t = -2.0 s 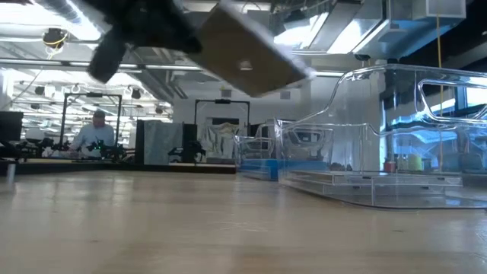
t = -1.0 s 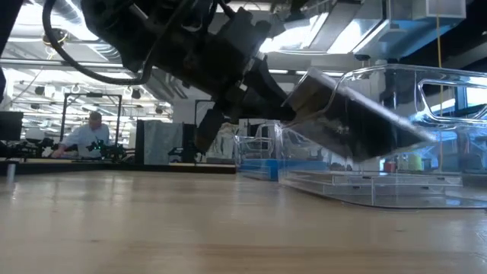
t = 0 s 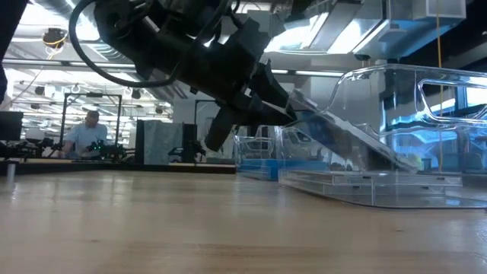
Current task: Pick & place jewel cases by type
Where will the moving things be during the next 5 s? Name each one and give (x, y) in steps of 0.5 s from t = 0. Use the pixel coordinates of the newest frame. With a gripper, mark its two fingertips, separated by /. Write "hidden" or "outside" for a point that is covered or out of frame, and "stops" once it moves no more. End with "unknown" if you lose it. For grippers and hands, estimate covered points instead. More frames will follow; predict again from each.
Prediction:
black-backed jewel case: (348, 135) (353, 135) (376, 164) (375, 167) stops
robot's left gripper: (297, 111)/(293, 123) (293, 112)/(289, 124) (272, 103)/(266, 111) (217, 102)/(209, 100) (177, 86)/(172, 82) (164, 84)/(161, 81) (161, 94)/(159, 90) (149, 85)/(147, 80) (142, 71)/(140, 66) (138, 72)/(136, 67) (137, 76)/(136, 72)
robot's right gripper: (294, 21)/(296, 19) (295, 22)/(297, 19) (295, 22)/(298, 19) (302, 47)/(304, 43) (320, 41)/(316, 46) (362, 80)/(360, 82) (378, 79)/(374, 84) (382, 77)/(378, 82) (379, 76)/(376, 81) (379, 63)/(376, 68) (376, 68)/(372, 75)

